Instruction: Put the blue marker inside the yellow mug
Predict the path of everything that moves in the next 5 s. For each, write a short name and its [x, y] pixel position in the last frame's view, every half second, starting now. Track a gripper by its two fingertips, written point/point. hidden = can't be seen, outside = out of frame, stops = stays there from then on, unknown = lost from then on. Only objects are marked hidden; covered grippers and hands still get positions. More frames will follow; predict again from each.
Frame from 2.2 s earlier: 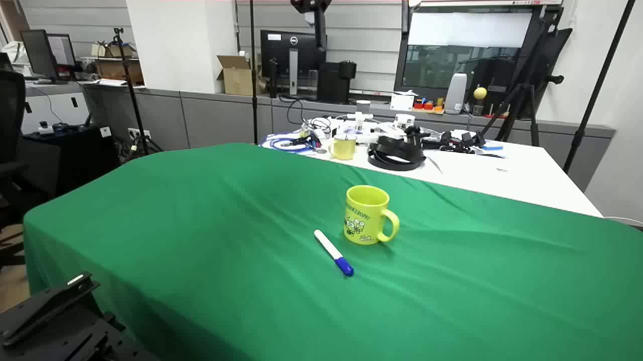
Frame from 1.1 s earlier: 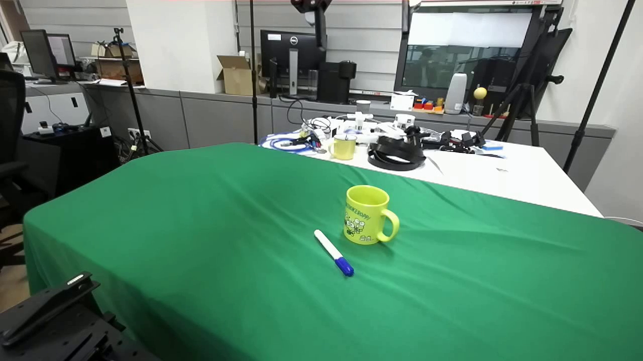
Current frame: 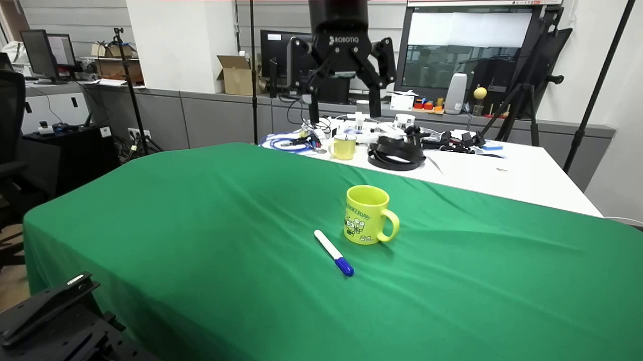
gripper: [374, 116]/[319, 122] [359, 133]/[312, 140] [357, 139]/[311, 146] [346, 177]/[305, 188] [322, 214]/[283, 223] [317, 223]/[278, 232] [330, 226]/[291, 234] [333, 231]/[293, 240] [332, 237]/[293, 246] [328, 241]/[303, 248] [336, 234]/[300, 246]

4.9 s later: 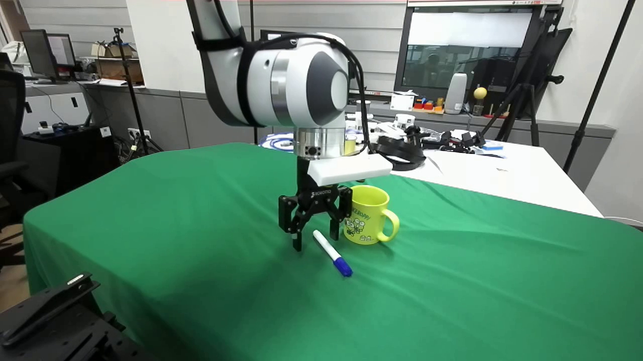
white marker with blue cap: [333, 254] [332, 254] [331, 254] [329, 252] [327, 251] [325, 241] [322, 196] [339, 167] [372, 150] [405, 132] [424, 127]
gripper: [332, 237]/[300, 247] [337, 231]/[301, 244] [334, 234]/[299, 248] [325, 243]/[307, 250] [319, 246]/[312, 249] [318, 232]/[311, 234] [315, 184]/[307, 186] [337, 162]/[329, 164] [393, 148]/[382, 151] [429, 135]/[419, 137] [418, 146]/[409, 148]

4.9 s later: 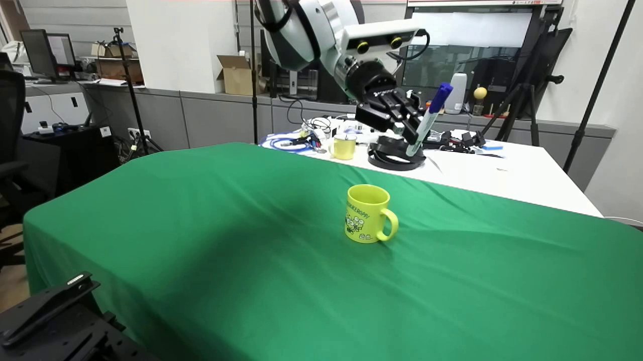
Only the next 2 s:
white marker with blue cap: [429, 119] [410, 148] [396, 171] [384, 189] [377, 201]
gripper: [425, 137]/[416, 140] [404, 164]/[397, 167] [392, 182]/[385, 184] [382, 195]/[374, 198] [383, 165]/[358, 174]

